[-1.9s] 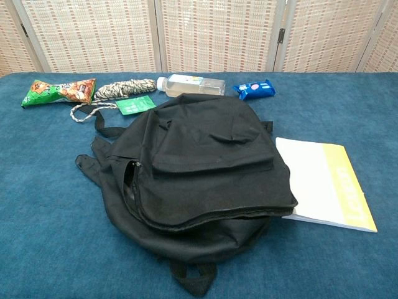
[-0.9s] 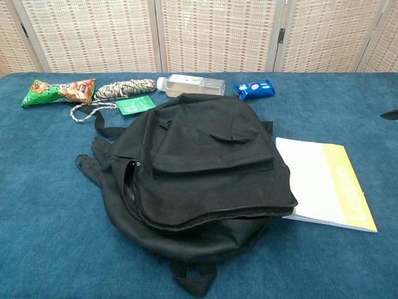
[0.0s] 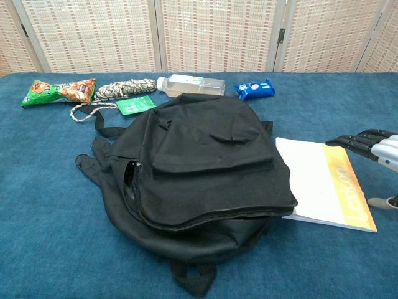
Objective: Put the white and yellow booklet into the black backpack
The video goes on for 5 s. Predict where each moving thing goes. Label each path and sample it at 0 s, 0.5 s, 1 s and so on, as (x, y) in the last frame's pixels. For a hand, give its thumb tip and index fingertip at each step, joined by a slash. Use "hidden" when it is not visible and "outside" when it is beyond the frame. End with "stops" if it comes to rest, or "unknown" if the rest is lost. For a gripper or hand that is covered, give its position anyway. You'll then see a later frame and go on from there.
white and yellow booklet: (321, 183) (319, 183) (311, 179) (301, 170) (296, 167) (291, 165) (289, 162) (296, 157) (320, 131) (349, 36) (363, 11)
left robot hand: outside outside outside outside outside outside outside outside (0, 131)/(17, 78) (67, 168)/(117, 110) (116, 215)/(175, 162)
right robot hand: (369, 202)/(326, 143) (366, 202)/(322, 143) (355, 197)/(314, 139) (343, 185)/(306, 131) (336, 183)/(297, 131) (318, 186)/(278, 138) (310, 180)/(293, 158) (315, 172)/(311, 159) (343, 140)/(341, 126) (378, 42)/(397, 27) outside

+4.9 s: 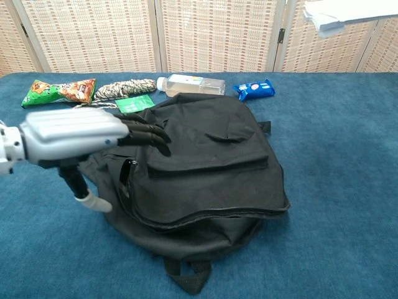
white and yellow booklet: (363, 9) (364, 17) (369, 18) (369, 18) (364, 14) (334, 10) (305, 61) (231, 166) (202, 177) (196, 174) (199, 167)
black backpack: (188, 178) (188, 178) (189, 178) (189, 178) (188, 176) (189, 169) (188, 162) (188, 160) stops
left robot hand: (111, 209)/(169, 154) (139, 239)/(197, 192) (169, 238)/(215, 189) (181, 201)/(201, 182) (179, 159)/(192, 153) (164, 106)/(169, 100) (160, 74)/(162, 67) (160, 70)/(161, 64) (156, 68)/(158, 61) (154, 65)/(156, 60) (153, 66)/(155, 60)
right robot hand: outside outside outside outside outside (396, 20)/(397, 0) (346, 75)/(375, 44) (261, 181)/(262, 161) (229, 187)/(228, 173) (219, 184)/(216, 174) (219, 177)/(215, 169)

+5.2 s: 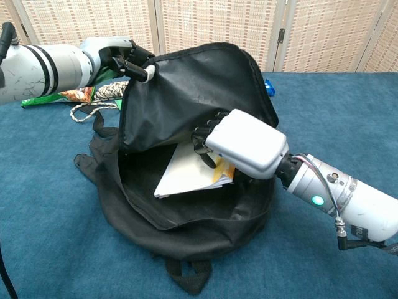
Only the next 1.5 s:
white and yellow booklet: (198, 164) (203, 163) (205, 173) hidden
black backpack: (187, 158) (187, 158) (188, 173) (188, 178)
left robot hand: (152, 67)/(154, 60) (152, 68)/(154, 61) (160, 80)/(170, 85) (140, 83)/(148, 69)
right robot hand: (218, 175)/(214, 167) (233, 169)/(183, 110) (261, 169)/(211, 98) (347, 153)/(307, 65)

